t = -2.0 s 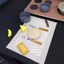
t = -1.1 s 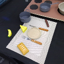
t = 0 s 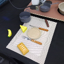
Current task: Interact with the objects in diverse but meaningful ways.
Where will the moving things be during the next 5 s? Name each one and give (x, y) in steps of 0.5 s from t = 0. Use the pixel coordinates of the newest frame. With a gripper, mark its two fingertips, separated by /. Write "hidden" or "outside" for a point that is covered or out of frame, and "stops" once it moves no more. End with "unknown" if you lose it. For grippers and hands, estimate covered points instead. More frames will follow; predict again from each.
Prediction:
brown toy sausage: (47, 23) (47, 23) (47, 23) (47, 23) (47, 23) (47, 23) (47, 23) (47, 23) (49, 21) (52, 16) (54, 13)
gripper: (38, 9)/(42, 4) (41, 13)/(46, 10) (40, 16)/(47, 13) (42, 18)/(49, 17) (42, 20)/(49, 19) (41, 22)/(49, 21) (42, 23)/(49, 22) (45, 23)/(49, 22) (47, 23)/(48, 23) (51, 18)/(53, 18) (54, 7)/(56, 7)

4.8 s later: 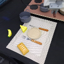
brown toy sausage: (54, 13) hidden hidden (53, 0) (52, 1) (50, 2) (48, 3) (46, 5) (45, 7) stops
gripper: (53, 12)/(55, 12) outside outside outside outside outside (48, 1)/(49, 1) (45, 4)/(47, 4) (44, 4)/(47, 3) outside outside

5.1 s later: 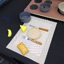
gripper: outside outside (43, 2)/(53, 2) (36, 12)/(46, 14) (31, 19)/(41, 19) (29, 20)/(37, 17) (26, 21)/(33, 17) (23, 24)/(29, 20) (20, 26)/(26, 22) (19, 28)/(25, 24) (18, 31)/(24, 26)

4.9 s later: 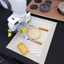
yellow cheese wedge: (24, 29) (23, 29) (24, 29) (24, 28) (25, 27) (30, 17) (38, 9) (42, 9) (42, 14) (41, 18) (41, 21)
gripper: (18, 30)/(24, 26) (18, 31)/(24, 27) (18, 31)/(24, 27) (20, 30)/(22, 28) (22, 27)/(25, 25) (26, 17)/(29, 15) (34, 9)/(36, 7) (39, 9)/(41, 7) (40, 12)/(43, 11) (39, 17)/(41, 16) (40, 18)/(45, 15)

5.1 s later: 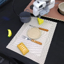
yellow toy banana: (10, 33) (10, 33) (10, 33) (10, 33) (10, 33) (10, 33) (10, 33) (10, 33) (10, 33) (10, 33) (10, 32)
gripper: (41, 17)/(46, 14) (41, 12)/(48, 9) (33, 17)/(41, 14) (24, 23)/(32, 21) (17, 26)/(26, 25) (8, 28)/(18, 28) (5, 30)/(14, 30) (5, 30)/(14, 30) (5, 31)/(14, 31) (5, 32)/(13, 32) (7, 32)/(11, 32)

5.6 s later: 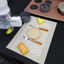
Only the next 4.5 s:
yellow toy banana: (10, 30) (15, 27) (20, 26) (22, 27) (24, 30) (24, 30) stops
gripper: (9, 29)/(12, 29) (15, 25)/(17, 25) (21, 25)/(23, 25) (22, 26)/(24, 26) (21, 26)/(26, 26) (19, 23)/(28, 24) (14, 24)/(24, 25) (11, 30)/(22, 30) (9, 36)/(19, 33) (9, 39)/(21, 35)

